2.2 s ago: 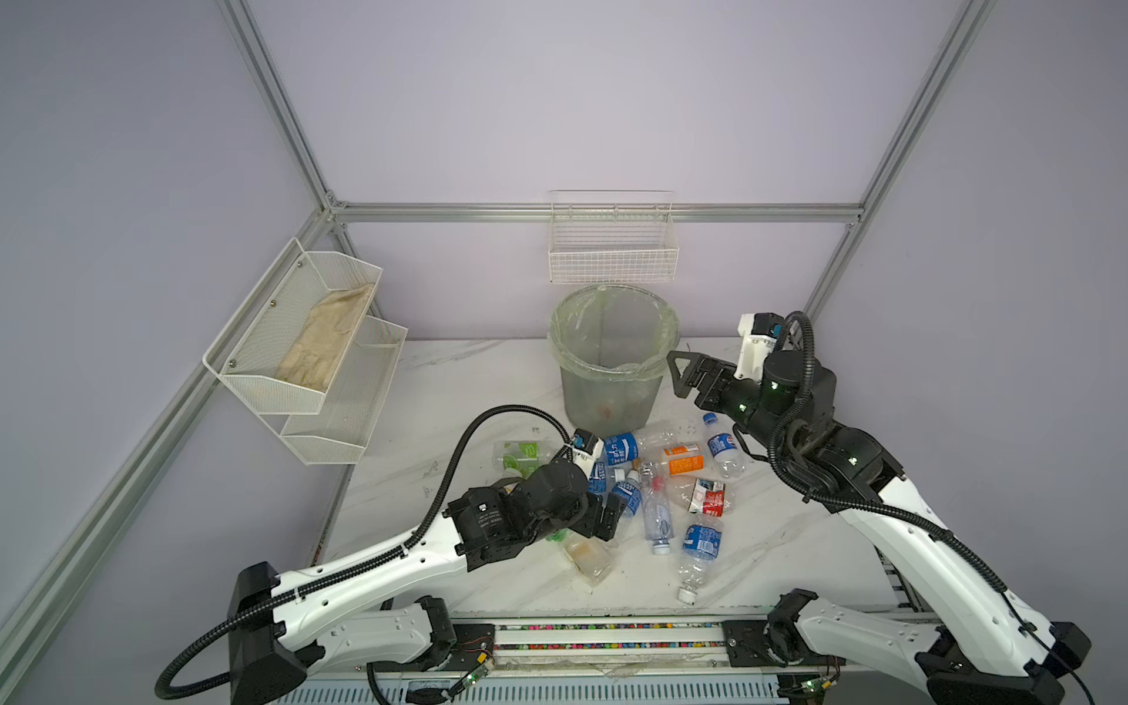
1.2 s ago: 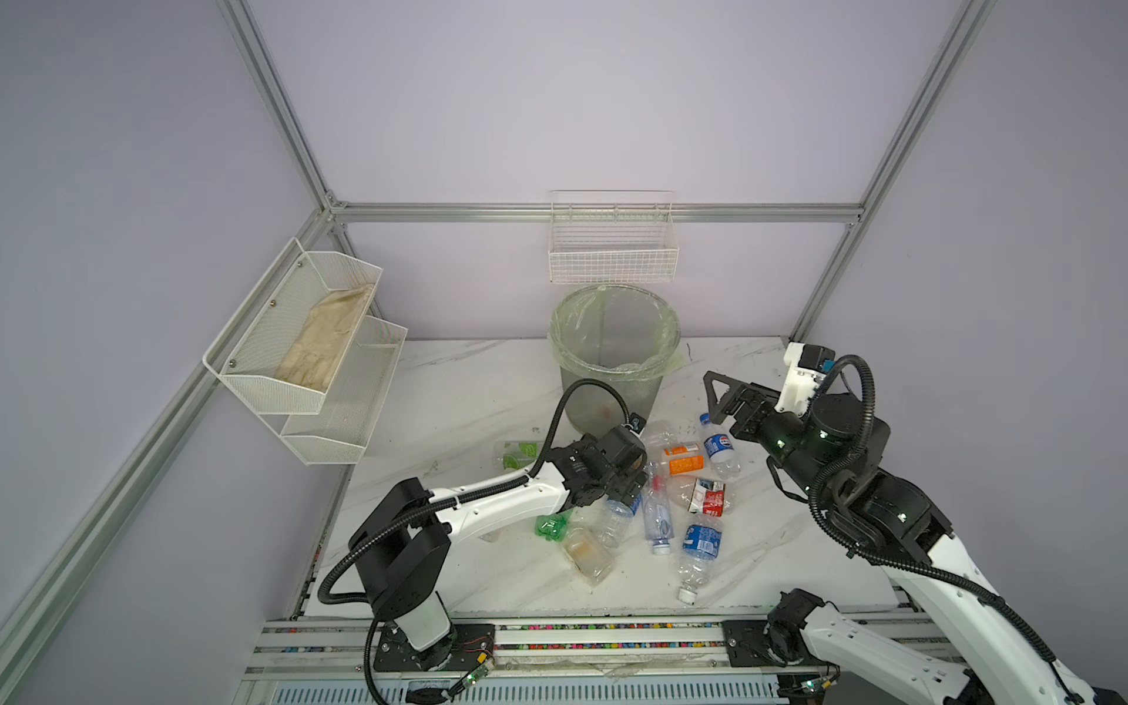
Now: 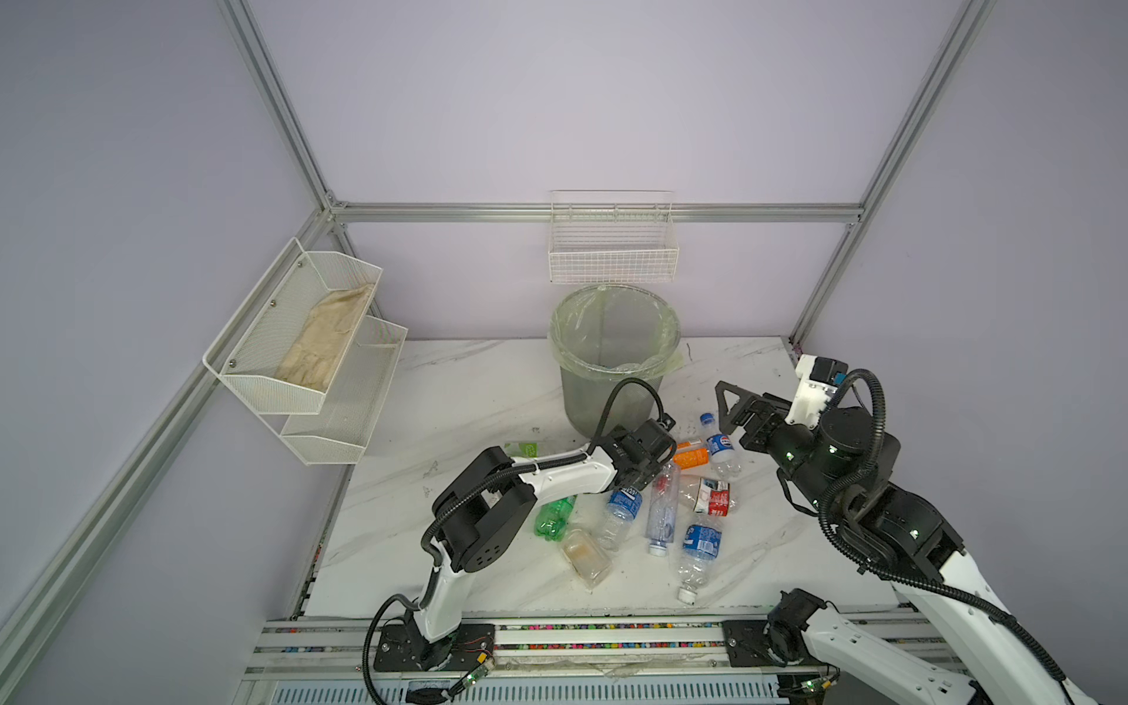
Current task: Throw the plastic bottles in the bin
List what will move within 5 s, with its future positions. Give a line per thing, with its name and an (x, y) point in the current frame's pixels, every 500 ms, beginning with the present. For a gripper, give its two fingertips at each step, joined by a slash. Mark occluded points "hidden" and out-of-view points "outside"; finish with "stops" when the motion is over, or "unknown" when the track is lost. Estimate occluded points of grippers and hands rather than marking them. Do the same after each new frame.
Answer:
large blue-label water bottle: hidden hidden hidden hidden hidden (670, 419) (688, 408) (655, 360) (531, 328) (559, 301) (601, 340)
robot's left gripper: (618, 436)/(644, 463) (627, 432)/(654, 462) (614, 433)/(644, 461) (618, 442)/(640, 462) (625, 447)/(641, 463) (634, 433)/(651, 448) (655, 425)/(672, 443) (630, 383)/(653, 401) (521, 356)/(552, 369) (528, 343)/(562, 354) (583, 291)/(636, 308)
robot's right gripper: (718, 384)/(761, 396) (719, 386)/(762, 397) (720, 387)/(764, 398) (724, 388)/(768, 399) (730, 393)/(775, 405) (739, 392)/(783, 405) (747, 391)/(791, 406) (750, 391)/(794, 408) (746, 390)/(790, 407) (742, 388)/(785, 405) (756, 387)/(797, 405)

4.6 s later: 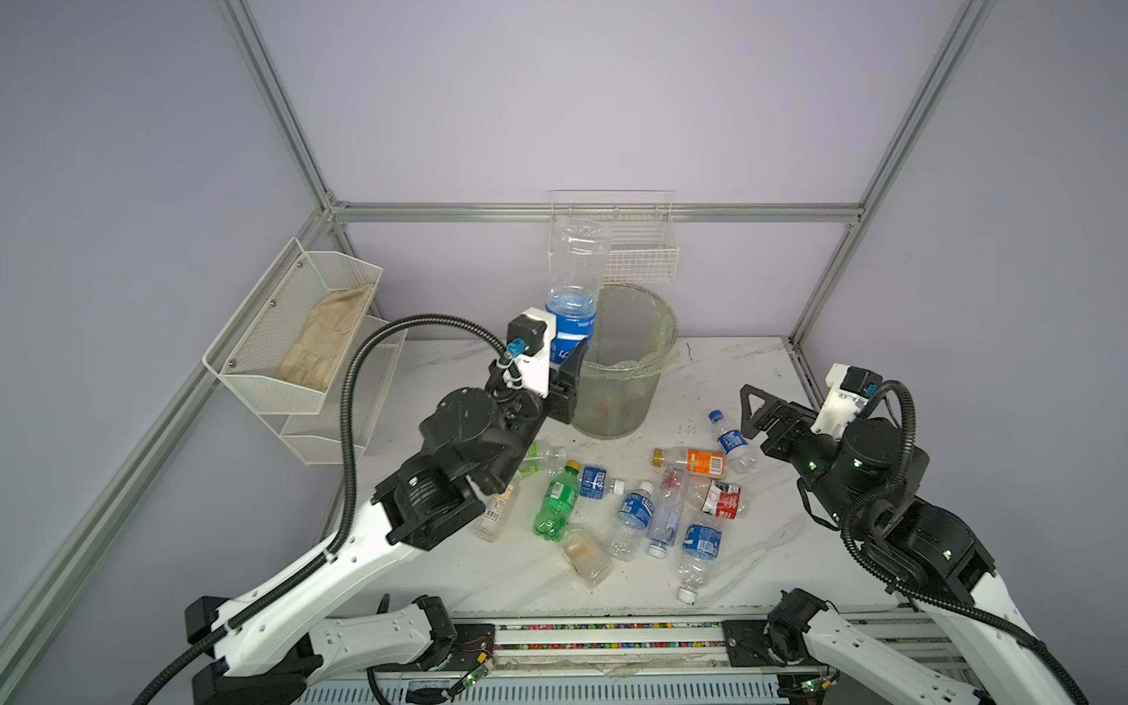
large blue-label water bottle: (573, 296) (608, 351) (613, 367) stops
robot's left gripper: (549, 328)/(581, 340) (588, 296)/(640, 312) (469, 268)/(541, 282) (499, 357)/(558, 369) (497, 401)/(552, 408) (492, 439)/(543, 440) (484, 464)/(532, 461) (480, 476)/(527, 471) (476, 478)/(523, 474) stops
robot's right gripper: (742, 388)/(785, 405) (761, 387)/(802, 405) (743, 389)/(786, 407) (718, 392)/(761, 407) (697, 399)/(738, 412) (655, 423)/(694, 425) (626, 460)/(658, 454) (573, 526)/(608, 506) (556, 558)/(592, 533) (560, 564)/(597, 542) (564, 562)/(587, 548)

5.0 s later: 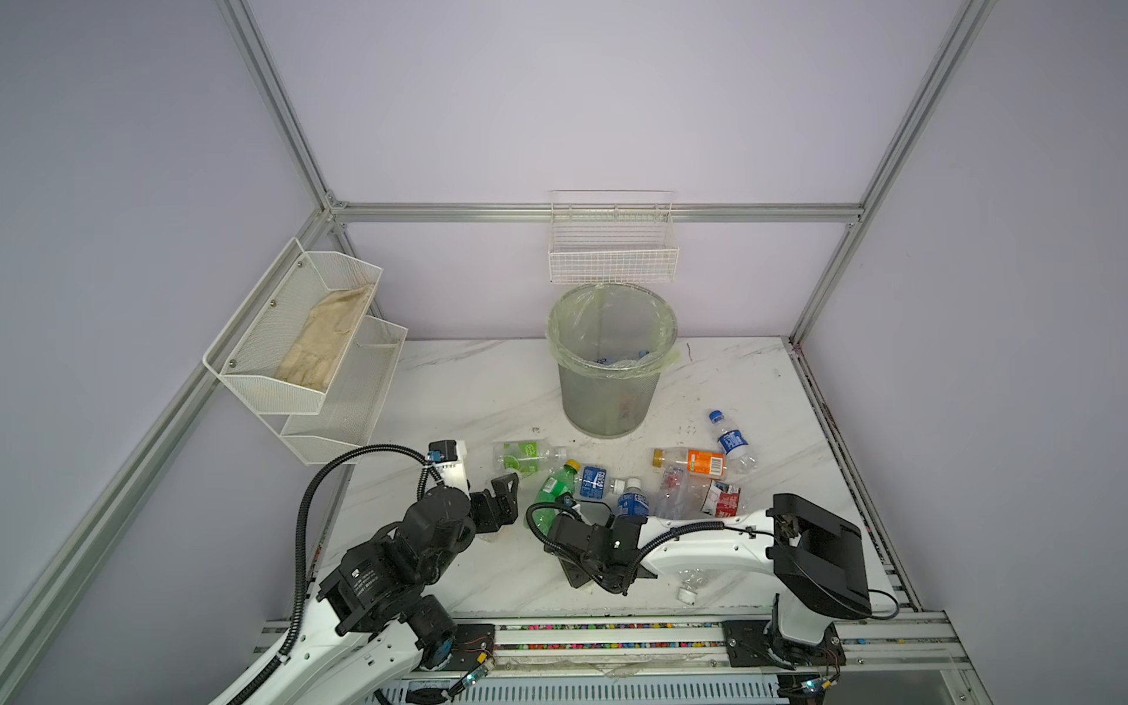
clear bottle with green neck band: hidden hidden (580, 509) (624, 448) (701, 431) (705, 410) hidden hidden hidden hidden hidden
green soda bottle: (553, 499) (530, 499) (538, 508) stops
robot's left gripper: (471, 483)/(517, 477) (469, 484)/(515, 478) (470, 484)/(516, 478) (472, 484)/(517, 478) (473, 483)/(519, 478) (476, 482)/(521, 477) (478, 483)/(523, 478) (473, 485)/(517, 480) (497, 488)/(540, 486) (517, 489)/(559, 486) (533, 494)/(576, 479)
robot's right gripper: (564, 562)/(587, 548) (565, 552)/(589, 539) (572, 526)/(598, 514) (610, 473)/(638, 464) (692, 449)/(717, 446) (690, 445)/(716, 443) (633, 322)/(668, 322) (631, 332)/(684, 330) (641, 377)/(689, 375) (649, 424)/(694, 424) (651, 426)/(696, 427)

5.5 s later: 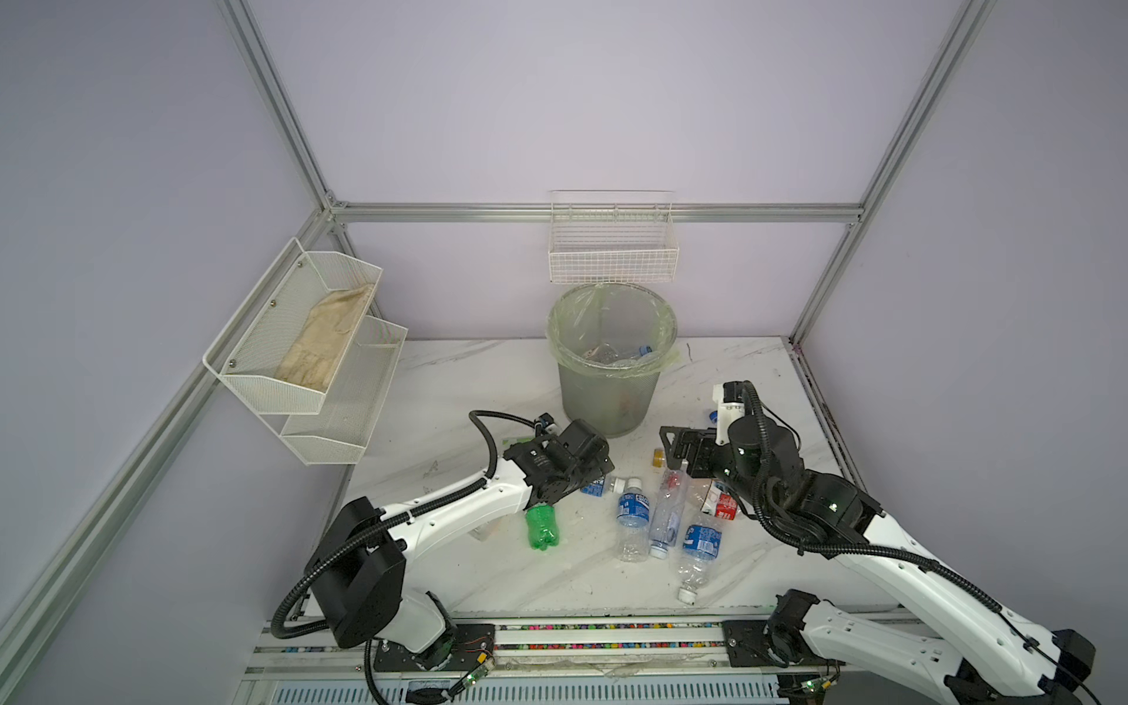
small bottle with dark blue label: (585, 476) (585, 476) (585, 476) (585, 477) (586, 479) (589, 475) (584, 459) (578, 443) (542, 412) (553, 375) (564, 338)
robot's left gripper: (562, 481)/(602, 458) (567, 486)/(601, 453) (572, 490)/(604, 456) (573, 491)/(603, 458) (573, 492)/(596, 466) (583, 482)/(597, 467) (583, 467)/(598, 452) (571, 439)/(588, 424) (518, 412)/(533, 398) (527, 368)/(550, 367) (549, 310)/(577, 320)

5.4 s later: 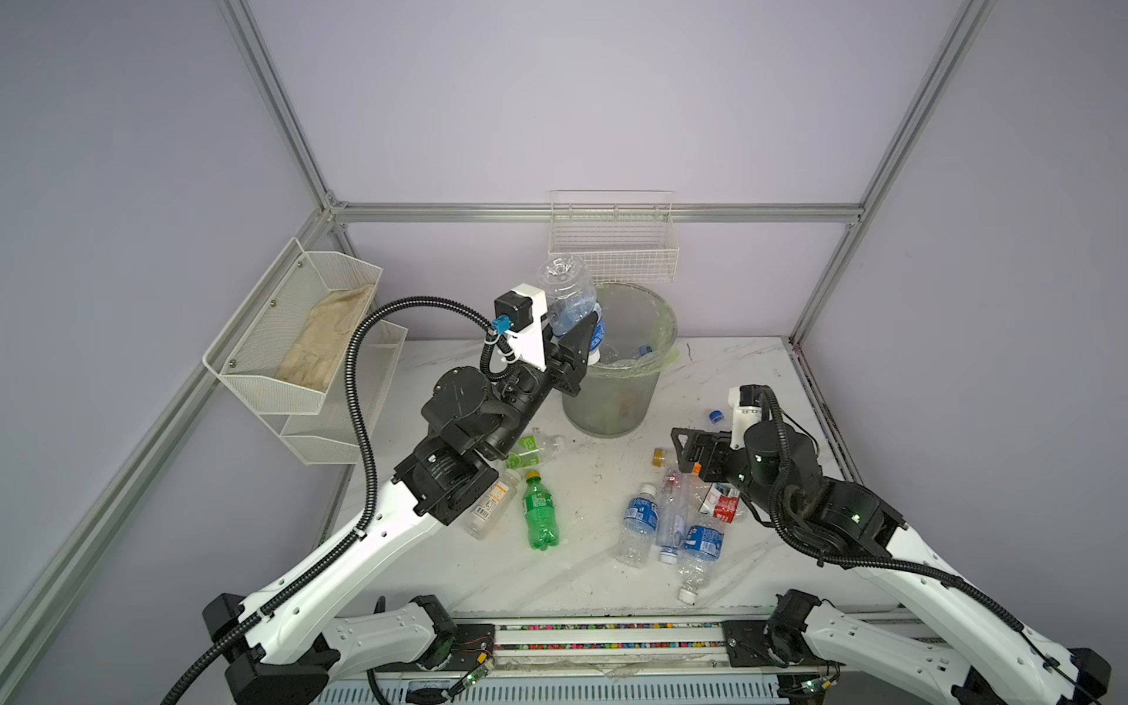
small bottle with dark blue label: (573, 308) (619, 282) (608, 347) stops
robot's left gripper: (564, 302)/(592, 313) (597, 259)/(643, 270) (552, 233)/(616, 242) (539, 296)/(597, 307) (521, 383)/(570, 388) (517, 449)/(559, 449) (513, 467)/(557, 462) (519, 473)/(563, 466) (522, 479)/(567, 474) (514, 482)/(558, 478) (508, 481)/(553, 477)
robot's right gripper: (673, 431)/(718, 435) (678, 429)/(723, 433) (679, 430)/(724, 434) (669, 432)/(713, 436) (662, 439)/(705, 444) (650, 459)/(691, 466) (640, 475)/(682, 482) (650, 488)/(690, 495) (655, 501)/(690, 508) (656, 504)/(674, 508) (654, 503)/(669, 506)

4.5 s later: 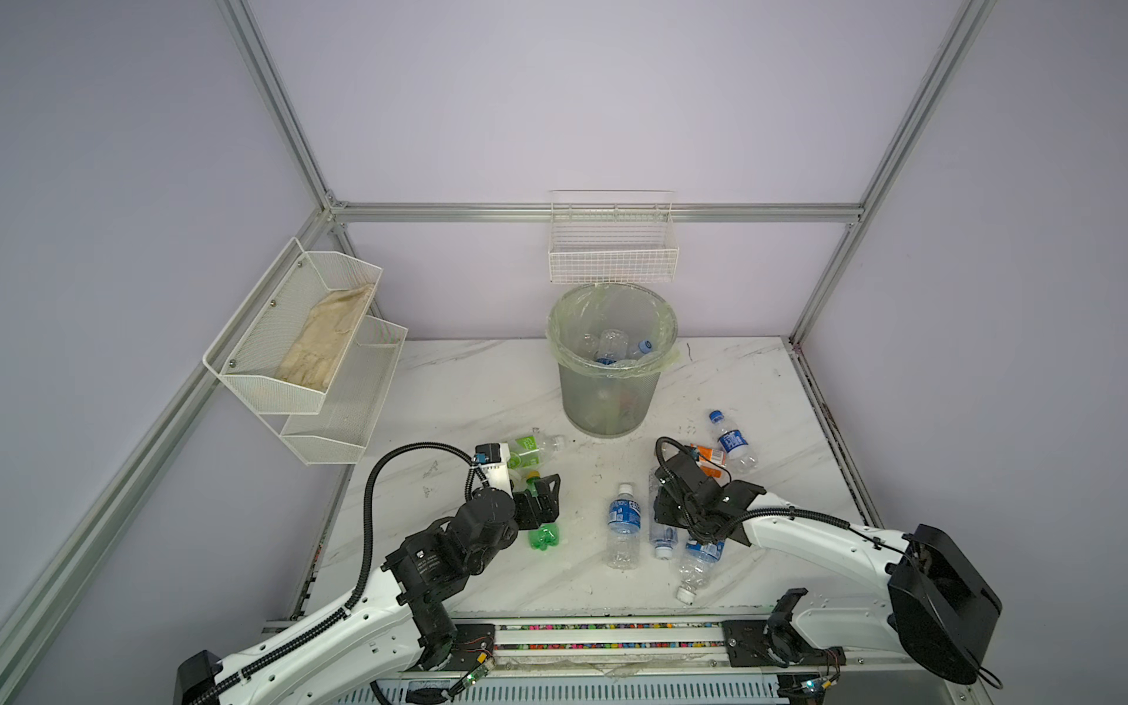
tall clear bottle: (663, 511) (659, 502) (658, 478) (678, 446) (712, 416) (746, 390) (761, 374) (680, 296) (599, 340) (616, 347) (617, 347)
robot's left gripper: (514, 482)/(558, 478) (508, 481)/(553, 477) (510, 482)/(556, 479) (509, 482)/(555, 479) (508, 480)/(554, 478) (509, 481)/(555, 479) (510, 482)/(556, 480) (511, 482)/(556, 480) (509, 486)/(553, 484) (521, 497)/(567, 498) (538, 492)/(583, 498)
robot's right gripper: (656, 504)/(674, 508) (654, 503)/(669, 506) (655, 467)/(668, 470) (668, 446)/(678, 448) (697, 419)/(706, 420) (743, 387)/(751, 387) (755, 376)/(762, 376) (674, 299)/(685, 300) (608, 297)/(656, 300) (676, 285)/(724, 292) (679, 343)/(727, 348)

